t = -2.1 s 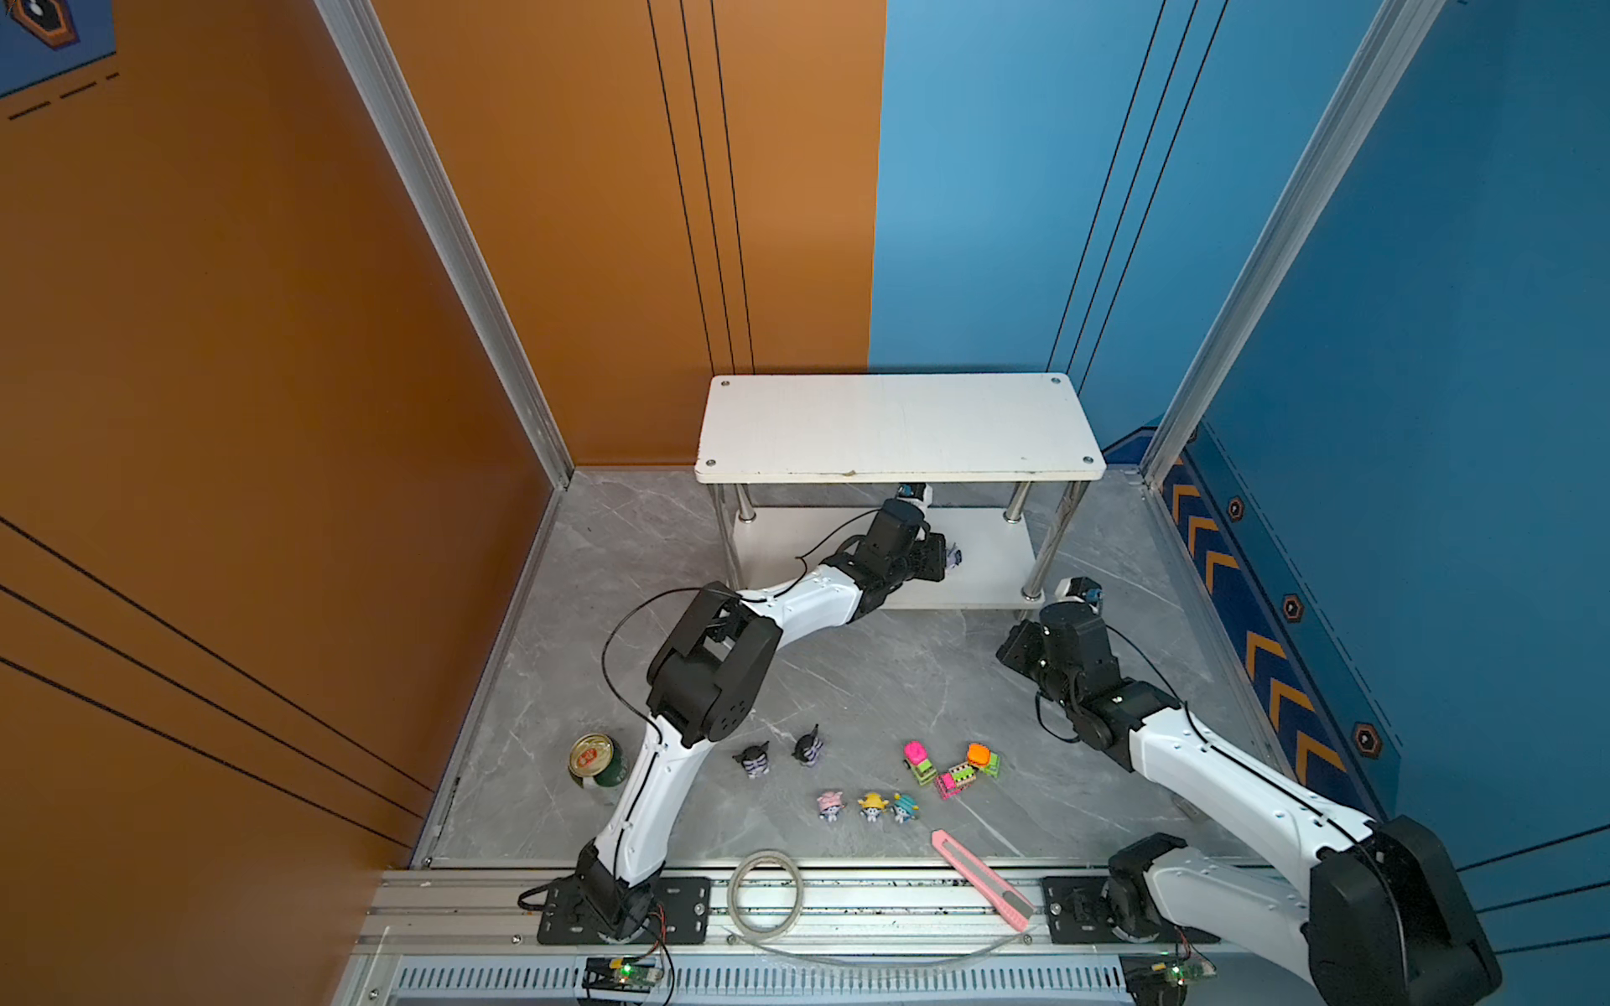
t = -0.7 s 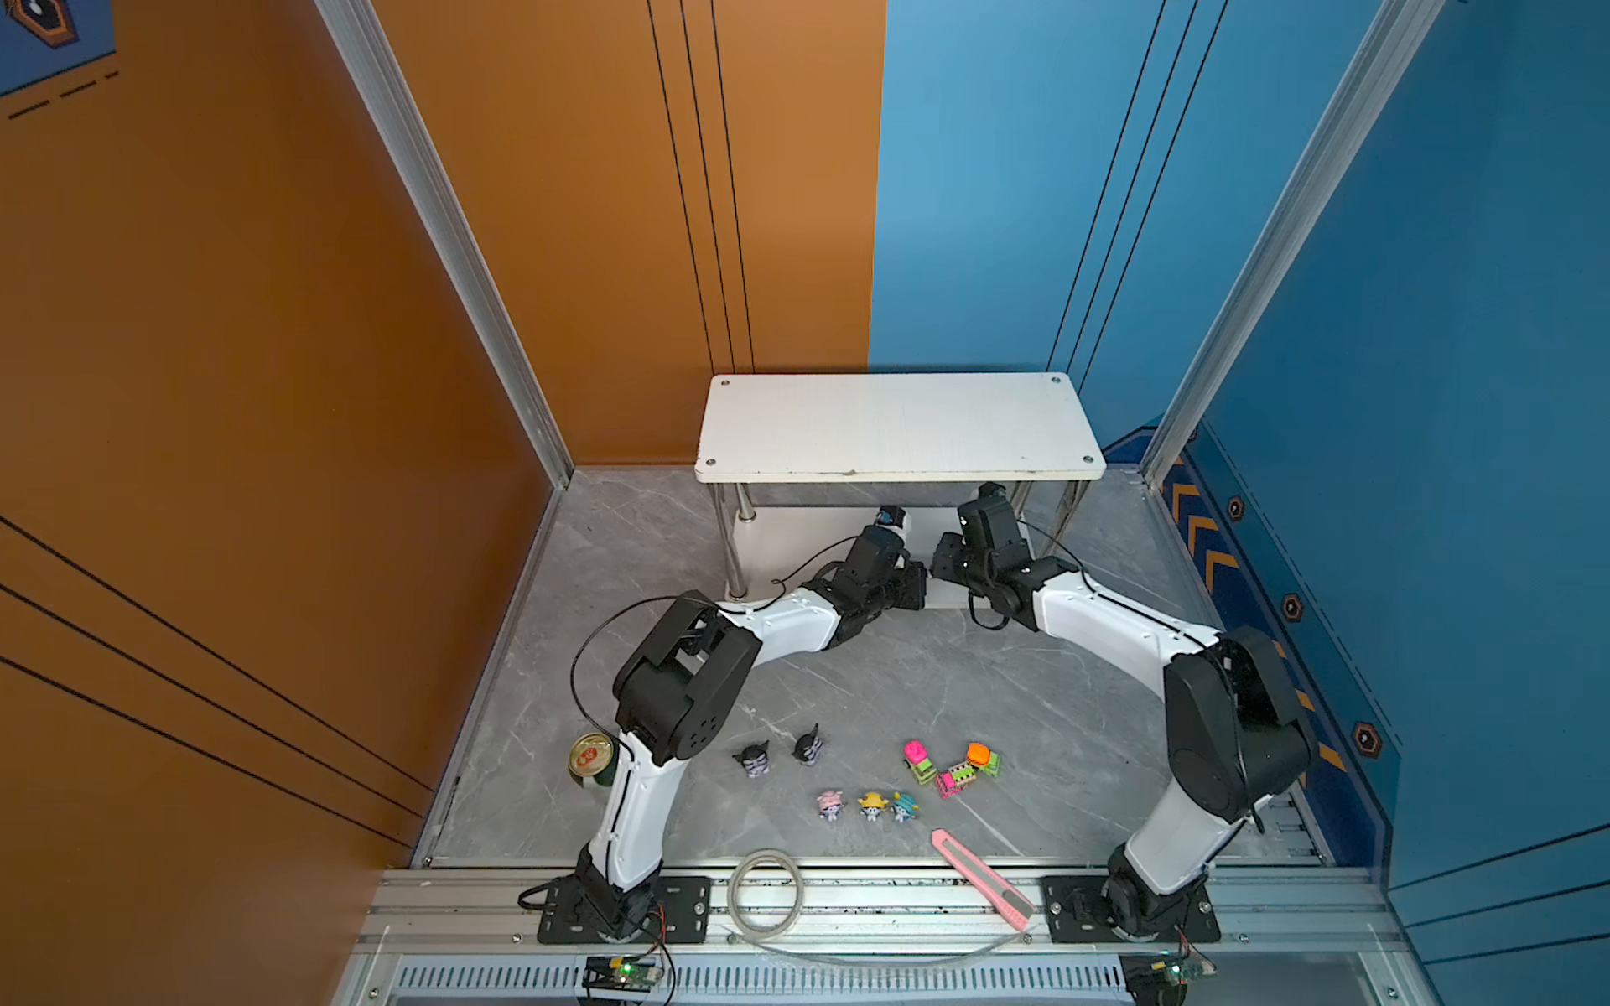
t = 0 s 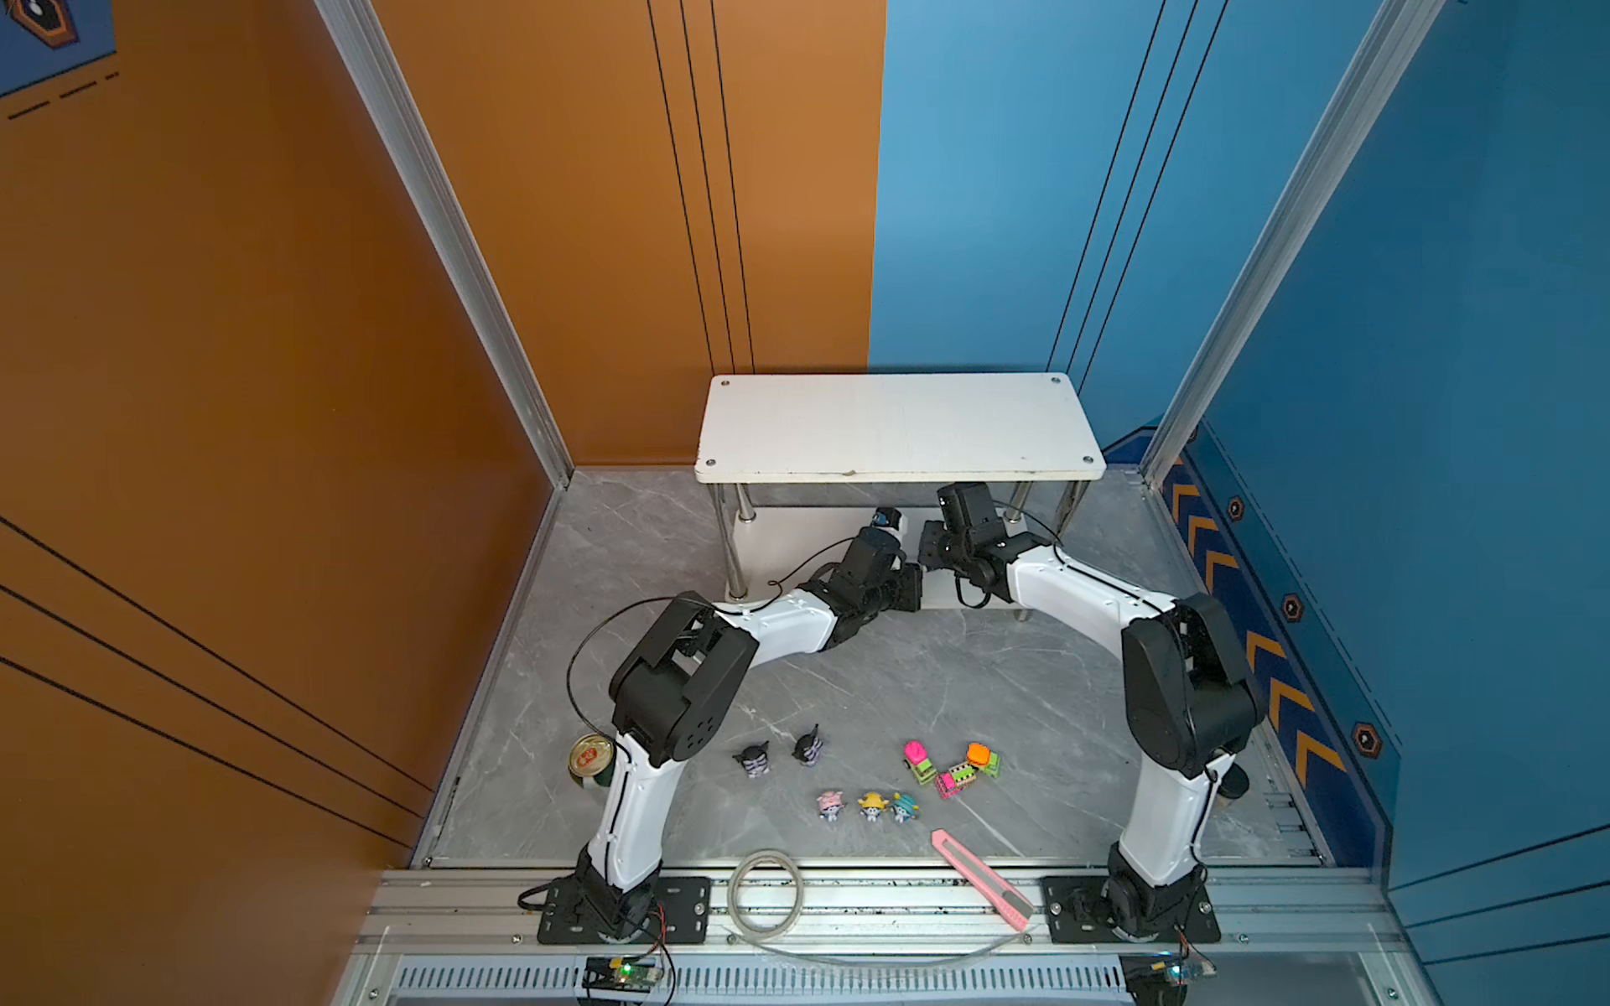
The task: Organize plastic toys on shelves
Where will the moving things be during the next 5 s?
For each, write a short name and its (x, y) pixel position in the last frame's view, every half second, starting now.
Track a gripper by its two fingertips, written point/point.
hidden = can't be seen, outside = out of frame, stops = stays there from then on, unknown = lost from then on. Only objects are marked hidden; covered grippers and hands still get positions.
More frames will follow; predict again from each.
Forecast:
robot's left gripper: (918, 574)/(924, 575) (918, 575)/(924, 575) (915, 577)/(921, 578) (916, 579)/(923, 579) (916, 582)/(922, 582) (897, 589)/(904, 589) stops
robot's right gripper: (930, 538)/(941, 540) (932, 530)/(943, 531) (932, 527)/(937, 527) (941, 537)/(942, 537) (970, 540)/(971, 540) (976, 534)/(977, 535) (985, 539)/(986, 540) (992, 554)/(993, 555) (1011, 538)/(1012, 539) stops

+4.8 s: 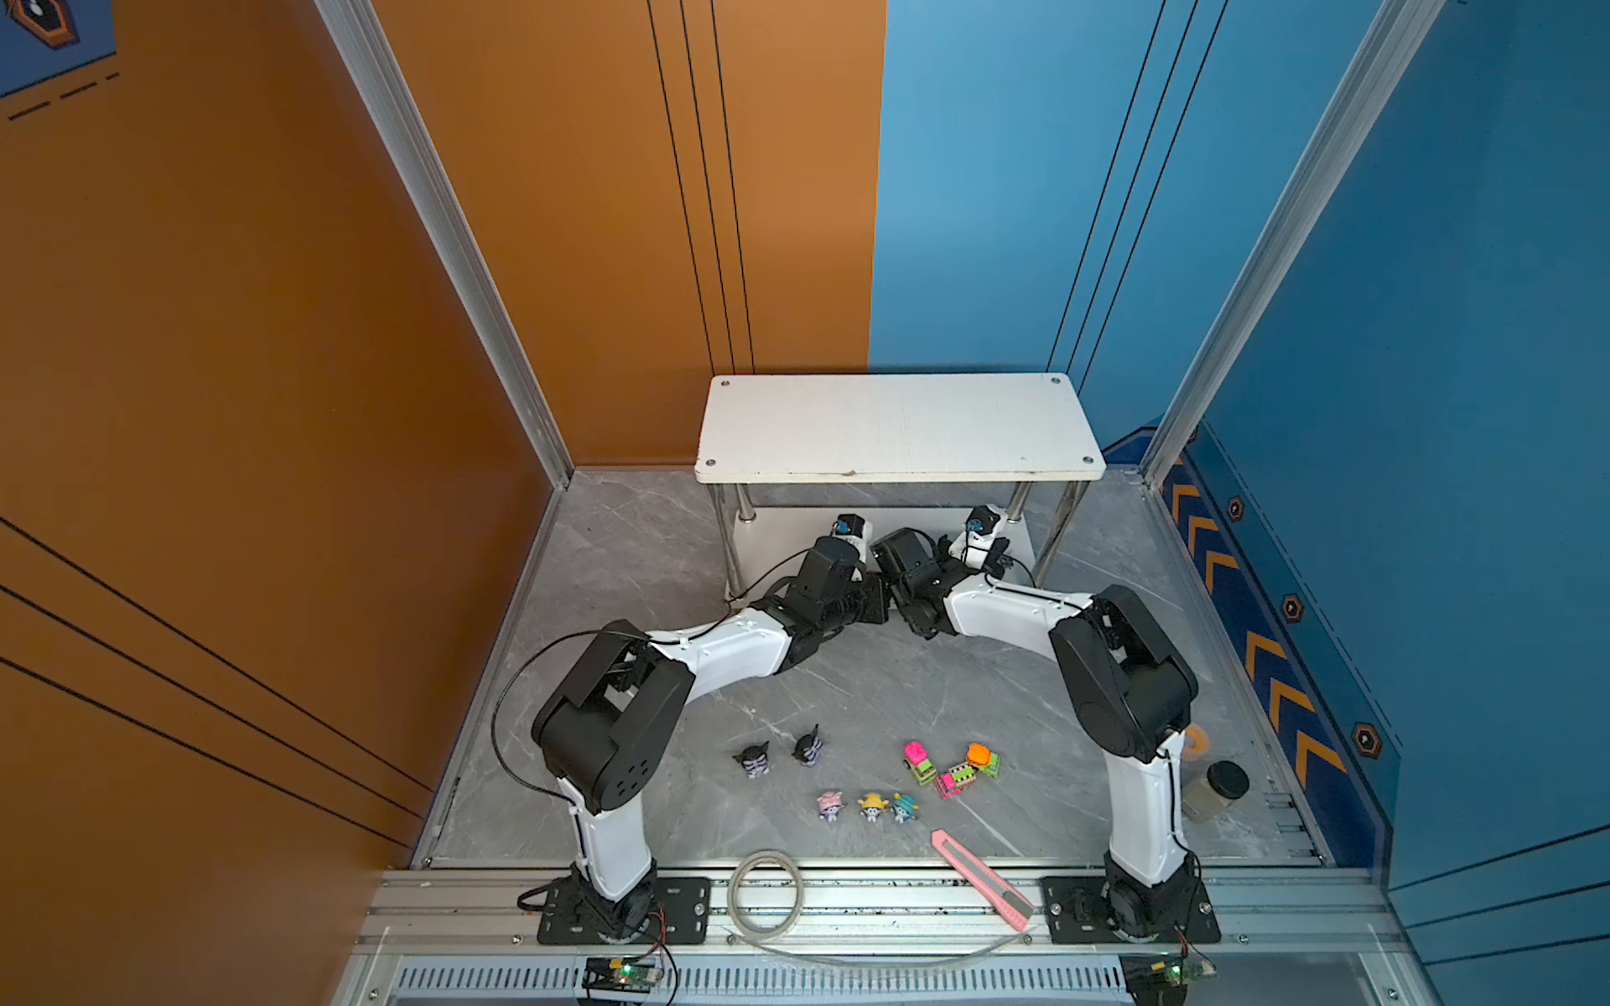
robot's left gripper: (888, 583)/(898, 584) (883, 589)/(895, 590) (879, 591)/(892, 592) (893, 577)/(913, 579) (942, 558)/(975, 564) (963, 577)/(992, 582) (982, 563)/(985, 563) (981, 568)/(984, 568) (969, 584)/(971, 584) (965, 581)/(968, 581) (988, 576)/(990, 576)
robot's right gripper: (1004, 542)/(1005, 543) (999, 543)/(1008, 551) (995, 550)/(996, 551) (974, 593)/(975, 593) (1070, 624)/(1071, 625) (1133, 653)/(1134, 654) (1122, 658)/(1123, 660) (1124, 661)/(1125, 662) (1124, 661)/(1125, 662) (1099, 663)/(1101, 664) (1080, 663)/(1081, 664)

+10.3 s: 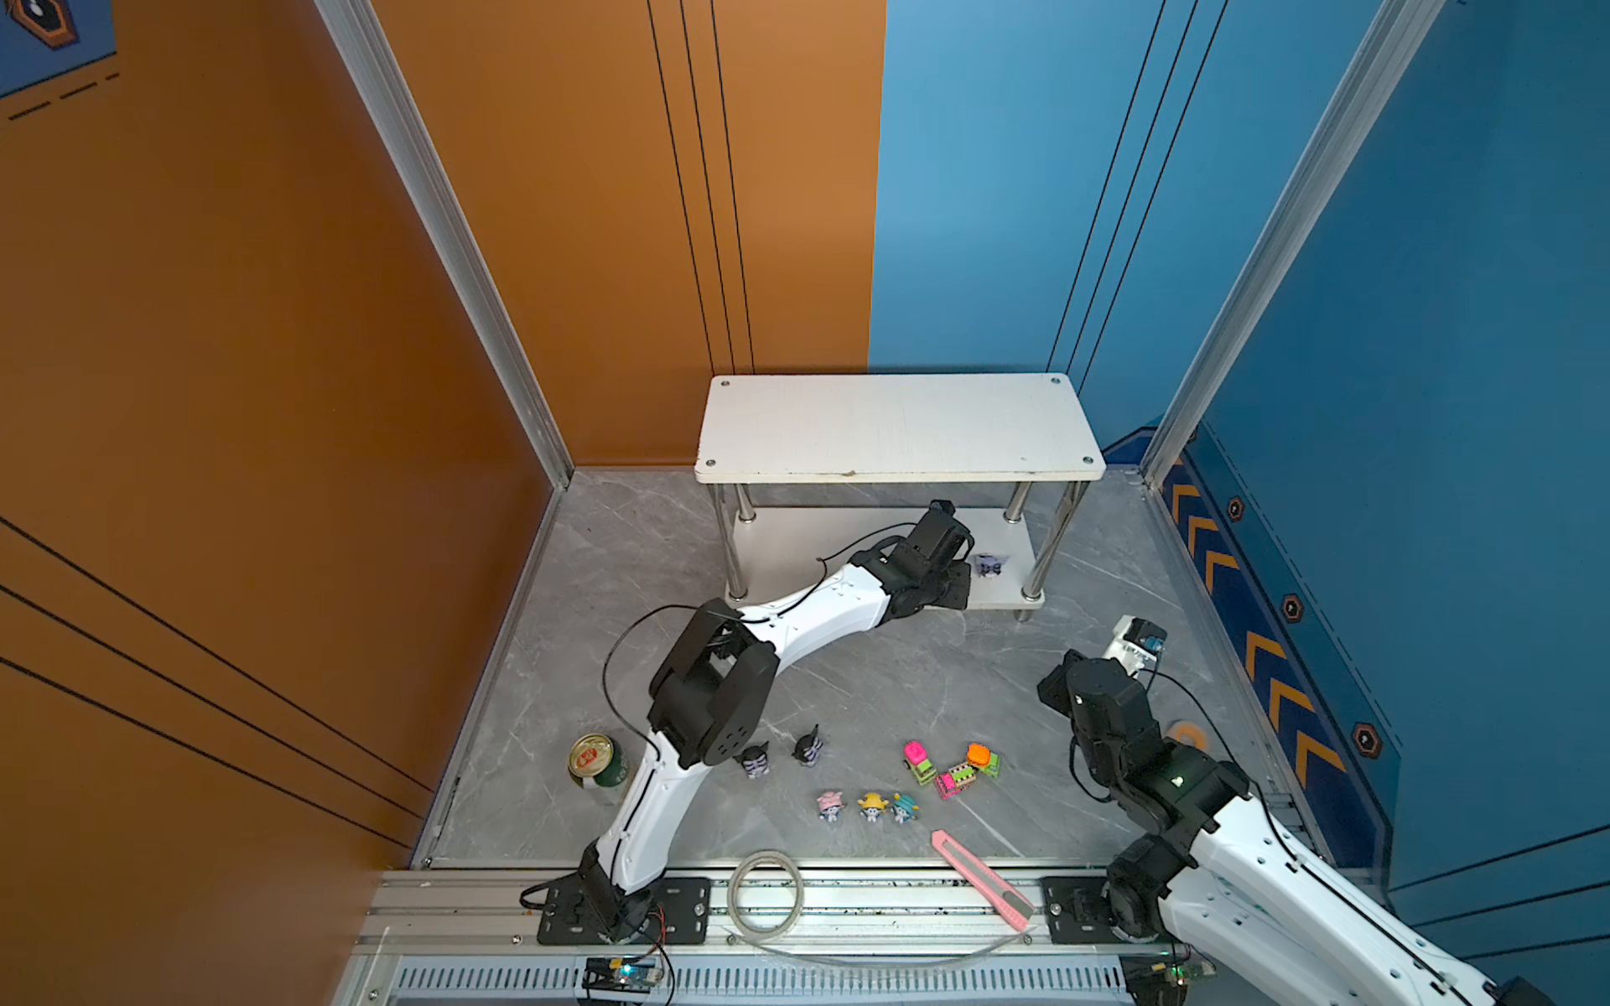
robot's left gripper: (953, 579)/(964, 581) (882, 630)/(902, 635) (743, 685)/(807, 689) (684, 703)/(750, 693) (692, 700)/(750, 690) (700, 696)/(756, 687) (707, 693)/(762, 685) (711, 690)/(766, 682) stops
robot's right gripper: (1069, 654)/(1071, 655) (969, 711)/(994, 710) (807, 759)/(861, 719) (765, 775)/(809, 728) (773, 772)/(807, 736) (790, 746)/(817, 724) (822, 698)/(850, 685) (898, 574)/(929, 573) (920, 561)/(949, 562) (928, 550)/(956, 554) (926, 541)/(953, 546)

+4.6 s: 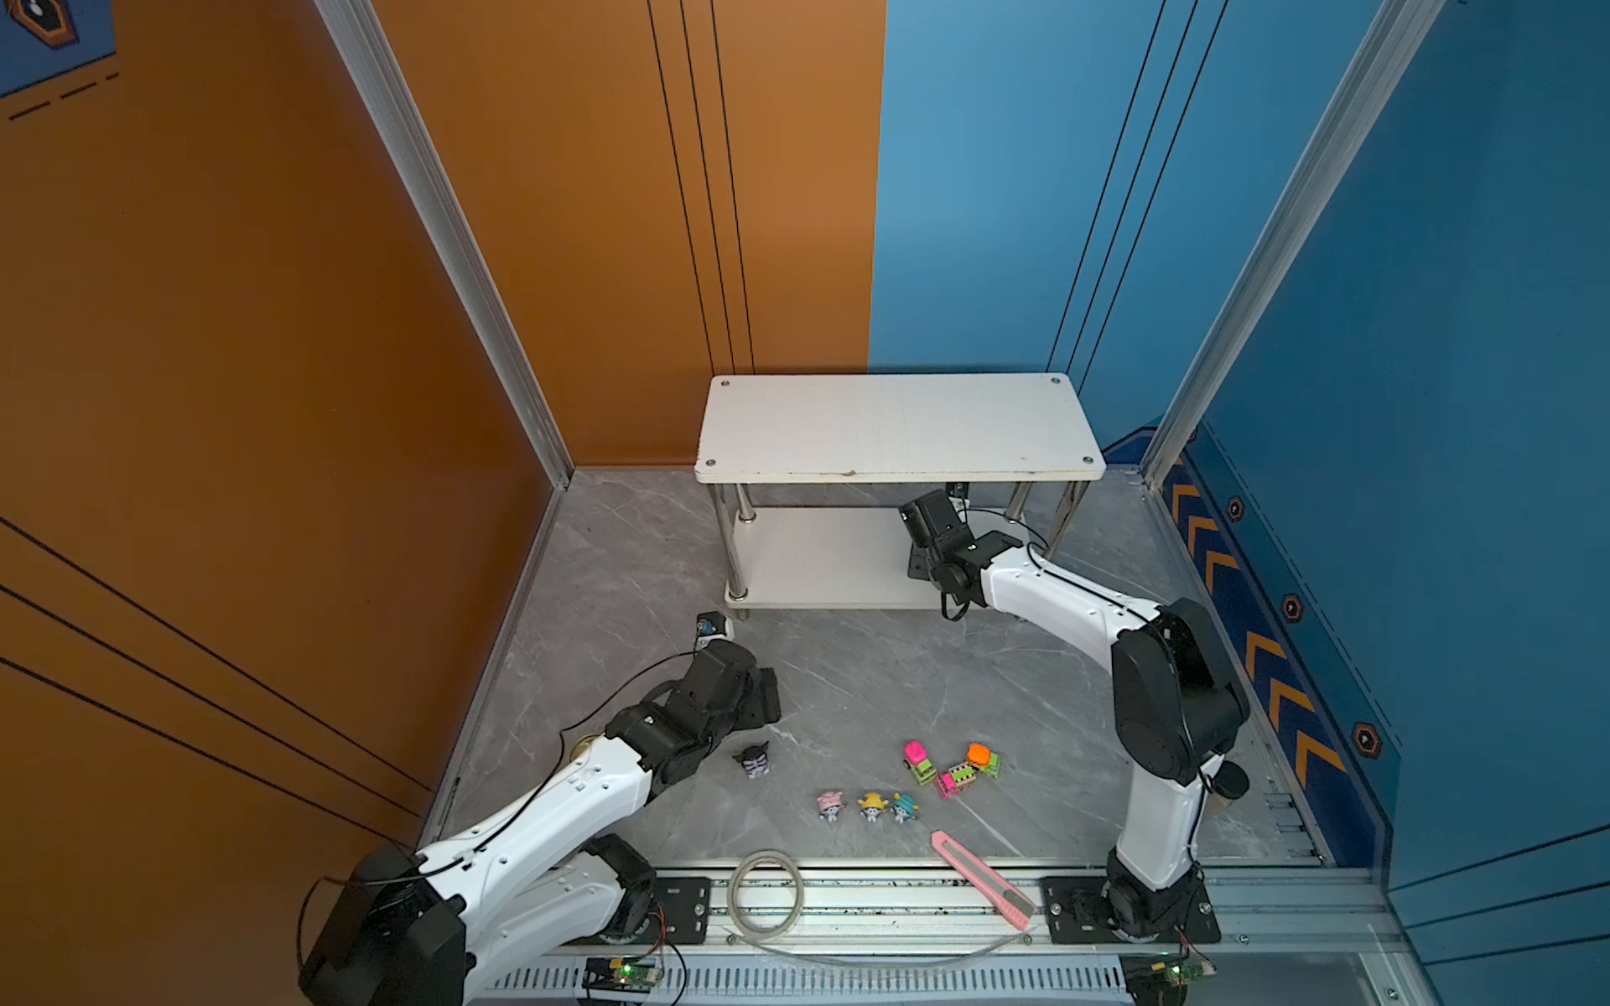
robot's right gripper: (929, 549)/(956, 554) (925, 540)/(952, 545) (926, 546)/(954, 550) (927, 545)/(955, 549) (927, 549)/(955, 552) (925, 548)/(956, 552) (919, 546)/(962, 552) (914, 544)/(965, 551) (909, 554)/(963, 559) (902, 549)/(960, 554) (884, 597)/(943, 598)

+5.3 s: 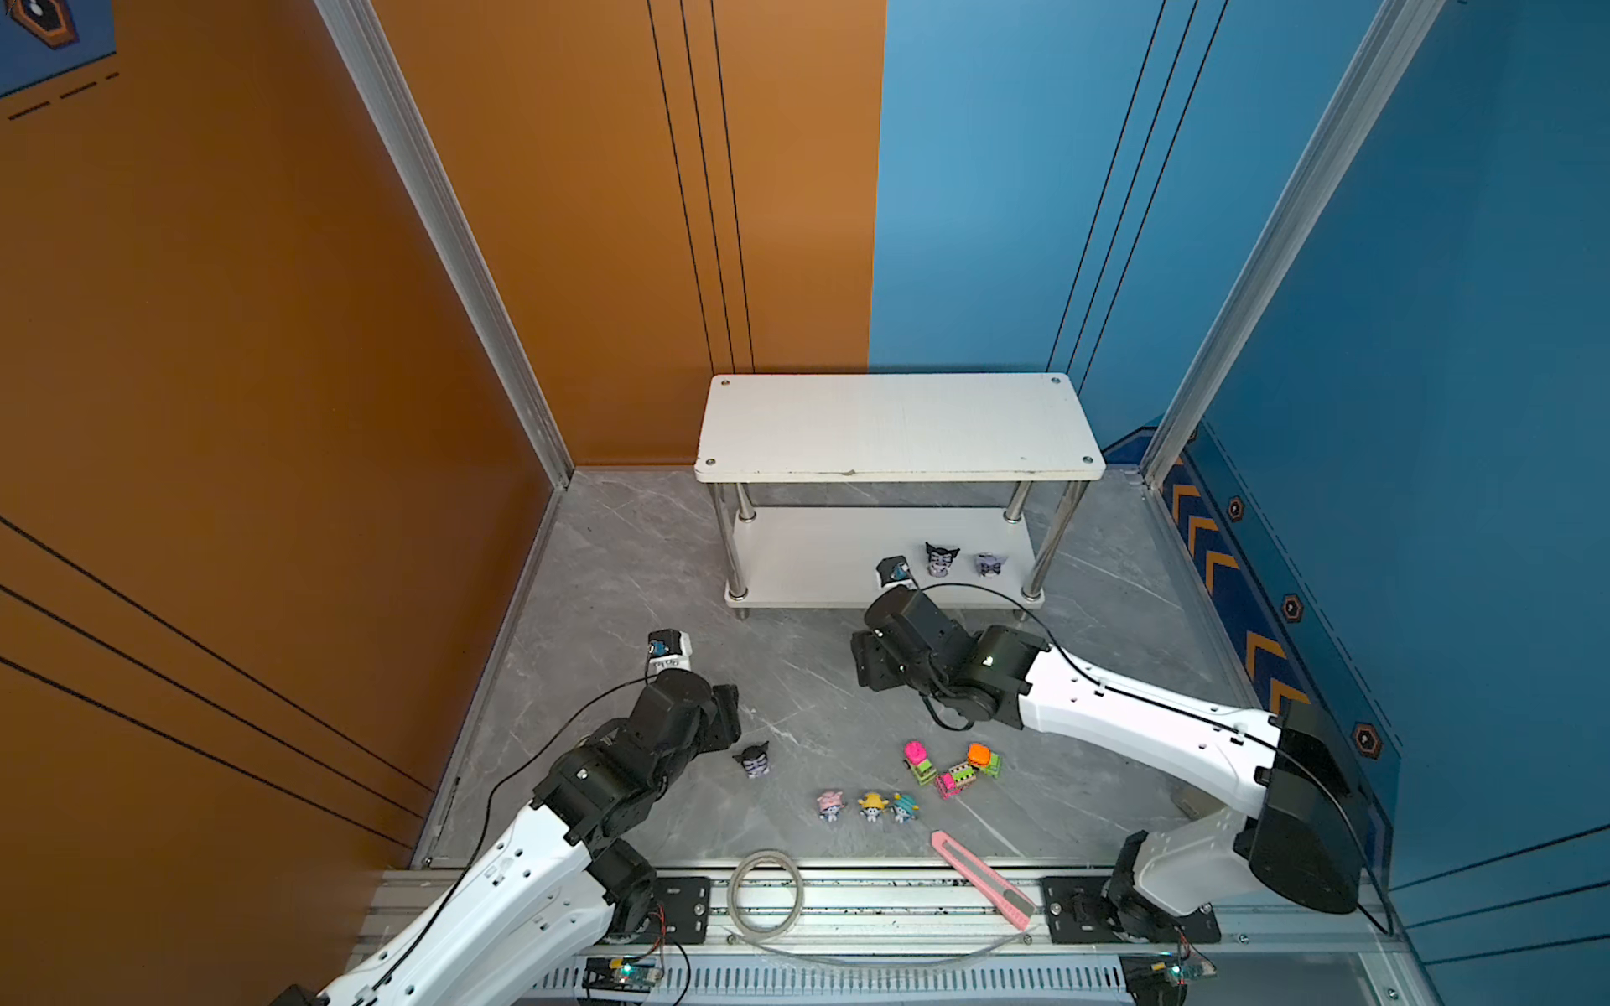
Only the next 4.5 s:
black-eared figurine: (752, 760) (752, 760) (752, 760) (755, 762) (757, 762) (757, 754) (755, 706) (755, 694) (755, 694) hidden
robot's left gripper: (691, 699)/(735, 691) (682, 750)/(722, 740) (695, 763)/(728, 753) (706, 762)/(737, 752) (705, 763)/(737, 753) (705, 759)/(738, 748) (705, 752)/(739, 742) (708, 723)/(752, 712) (730, 694)/(754, 689) (734, 689)/(754, 685)
robot's right gripper: (854, 645)/(899, 635) (767, 759)/(792, 742) (748, 765)/(773, 747) (754, 752)/(773, 742) (753, 746)/(764, 741) (758, 737)/(766, 734) (780, 692)/(784, 691) (766, 711)/(786, 705) (767, 700)/(779, 698) (765, 696)/(778, 696)

